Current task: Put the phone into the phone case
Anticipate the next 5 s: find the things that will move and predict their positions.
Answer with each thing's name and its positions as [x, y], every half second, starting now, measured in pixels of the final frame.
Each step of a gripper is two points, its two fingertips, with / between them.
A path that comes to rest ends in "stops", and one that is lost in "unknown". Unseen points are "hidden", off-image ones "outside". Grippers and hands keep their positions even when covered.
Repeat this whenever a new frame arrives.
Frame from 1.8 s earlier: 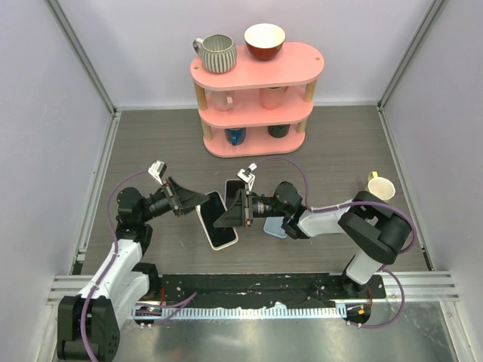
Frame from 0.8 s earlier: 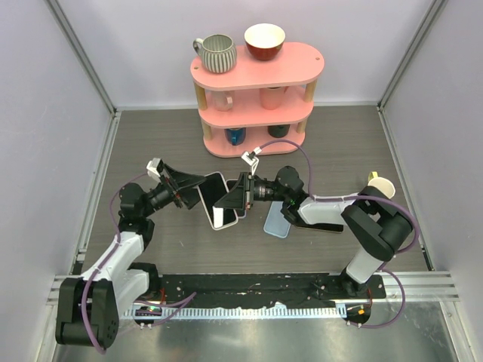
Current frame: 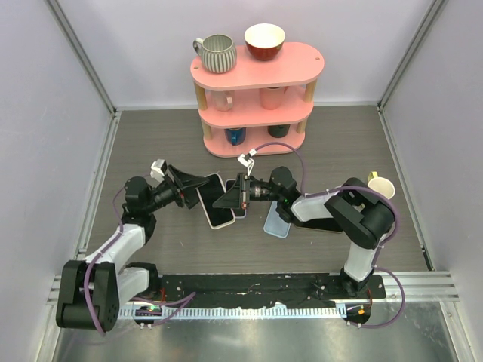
robot's left gripper: [209, 191]/[207, 179] [209, 188]/[206, 174] [209, 191]/[206, 177] [209, 192]/[206, 178] [208, 190]/[207, 182] [208, 186]/[207, 183] [210, 188]/[209, 180] [210, 188]/[209, 186] [210, 190]/[210, 189] [213, 194]/[213, 193] [215, 195]/[215, 194]
robot's right gripper: [213, 205]/[213, 205] [213, 205]/[213, 205] [213, 207]/[213, 207] [214, 209]/[214, 209] [214, 211]/[214, 210] [213, 211]/[213, 210] [212, 207]/[212, 207] [213, 201]/[213, 201] [217, 192]/[218, 190] [221, 182]/[221, 182] [222, 183]/[225, 182]

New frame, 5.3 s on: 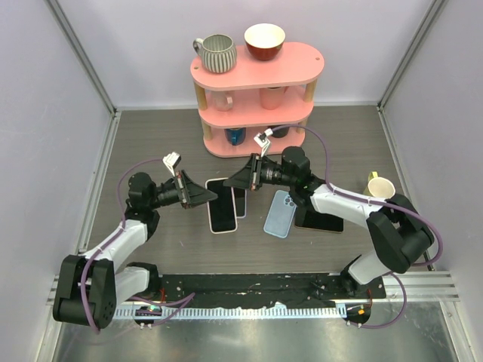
phone in cream case: [221, 205] [224, 202] [226, 202] [227, 206] [227, 206] [226, 205] [225, 203] [215, 201] [202, 198] stops
robot's left gripper: [217, 196]/[217, 195] [218, 193]/[218, 192] [218, 189]/[218, 187] [219, 183]/[219, 182] [216, 184]/[218, 183] [204, 179]/[216, 174] [188, 178]/[206, 174] [151, 185]/[177, 178] [147, 188]/[173, 180] stops
robot's right gripper: [224, 183]/[225, 183] [228, 199]/[230, 197] [231, 204]/[231, 204] [233, 209]/[233, 208] [232, 208]/[232, 208] [233, 207]/[233, 207] [231, 205]/[232, 205] [214, 201]/[215, 202] [206, 200]/[208, 201] [210, 196]/[224, 200] [284, 183]/[301, 195]

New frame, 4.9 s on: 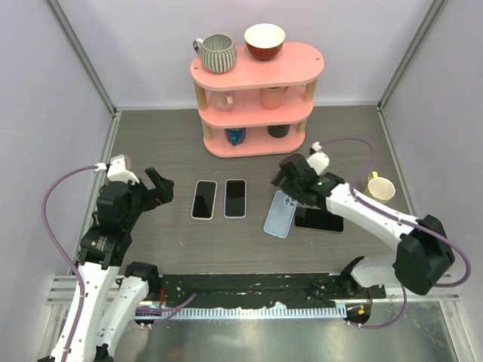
light blue phone case: [281, 213] [281, 213] [281, 213] [281, 213] [281, 213] [281, 220] [275, 223] stops
black phone: [318, 219] [318, 219] [318, 219] [318, 219] [318, 219] [318, 219] [319, 219] [320, 219] [320, 219] [320, 216] [321, 210]
robot's left gripper: [146, 189]/[172, 181] [162, 190]/[186, 185] [211, 204]/[229, 206] [250, 213]/[262, 216] [264, 216]/[273, 219] [268, 223]/[268, 223] [261, 228]/[261, 228] [261, 228]/[261, 228] [260, 228]/[261, 228] [259, 229]/[261, 229] [254, 217]/[272, 218]
robot's right gripper: [276, 180]/[293, 191] [313, 173]/[335, 177] [328, 188]/[342, 207] [342, 200]/[352, 223] [341, 202]/[350, 226] [329, 207]/[337, 230] [327, 212]/[332, 235] [327, 209]/[331, 233] [326, 209]/[330, 233] [325, 210]/[329, 231] [322, 200]/[336, 216]

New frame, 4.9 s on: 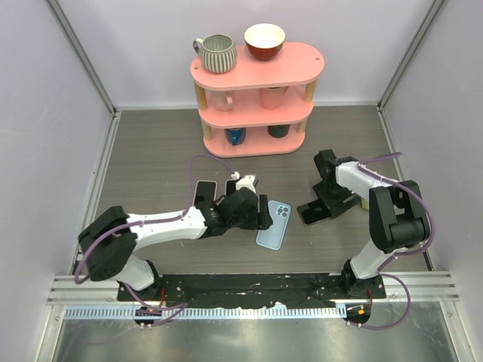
black phone: [321, 210] [322, 212] [312, 213] [293, 215] [279, 220] [274, 223] stops
robot's left gripper: [255, 220]/[272, 221] [231, 202]/[253, 202] [220, 204]/[241, 202] [220, 209]/[241, 208] [223, 215]/[242, 214] [222, 214]/[241, 213] [222, 214]/[241, 213] [223, 215]/[241, 213] [243, 221]/[258, 222] [248, 224]/[263, 225] [253, 221]/[268, 221]
robot's right gripper: [322, 200]/[335, 218] [318, 201]/[338, 213] [310, 200]/[331, 210] [285, 207]/[307, 215] [270, 208]/[290, 217] [267, 212]/[288, 219] [267, 212]/[289, 219] [268, 210]/[292, 217] [284, 207]/[297, 212] stops

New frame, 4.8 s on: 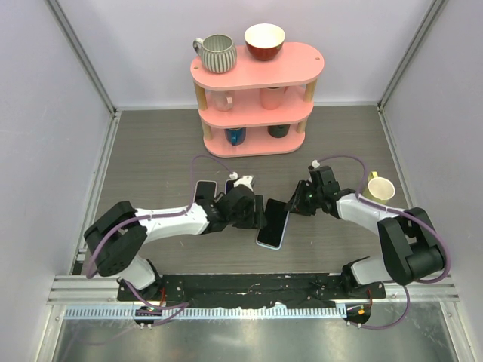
light blue phone case: [273, 225] [275, 226] [276, 227] [275, 226] [275, 225] [278, 225] [280, 225] [280, 224] [280, 224] [276, 219] [274, 209]
black phone: [273, 223] [275, 225] [276, 226] [275, 225] [275, 225] [278, 225] [280, 224] [280, 224] [280, 223] [275, 218] [273, 209]
robot's left gripper: [251, 221]/[266, 222] [258, 223]/[268, 223] [264, 230]/[274, 231] [263, 222]/[274, 223] [261, 222]/[272, 222] [266, 222]/[271, 222] [270, 223]/[274, 222] [269, 223]/[273, 222] [270, 223]/[273, 223] [267, 219]/[273, 218] [247, 202]/[262, 200]
robot's right gripper: [285, 209]/[291, 211] [282, 214]/[296, 221] [283, 208]/[293, 213] [286, 207]/[289, 208] [287, 209]/[297, 213] [288, 219]/[298, 224] [280, 214]/[293, 220] [277, 212]/[289, 219] [282, 221]/[287, 223] [279, 216]/[280, 217] [278, 212]/[280, 213]

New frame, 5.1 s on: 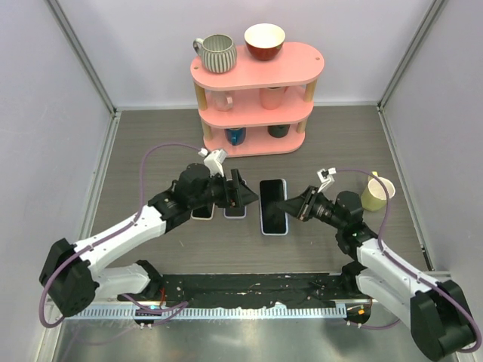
light blue phone case: [273, 207] [276, 199] [276, 199] [275, 201] [274, 204] [273, 206] [274, 209] [272, 208] [272, 221] [272, 225] [272, 227]
black phone: [272, 206] [276, 199] [276, 199] [275, 201] [274, 204] [273, 206] [274, 209] [272, 208] [272, 221] [272, 225] [272, 227]
robot's left gripper: [241, 197]/[258, 197] [263, 210]/[269, 213] [272, 210]/[272, 211] [270, 212]/[271, 213] [270, 216]/[270, 217] [270, 218]/[270, 219] [270, 221]/[271, 222] [267, 217]/[267, 218] [261, 204]/[265, 208] [264, 197]/[265, 198] [260, 199]/[263, 201]
robot's right gripper: [277, 204]/[279, 204] [283, 194]/[283, 193] [282, 197]/[282, 196] [279, 187]/[280, 186] [278, 174]/[279, 174] [277, 175]/[277, 175] [276, 183]/[277, 182] [274, 200]/[275, 199] [275, 211]/[274, 210] [276, 217]/[275, 217] [275, 219]/[275, 218]

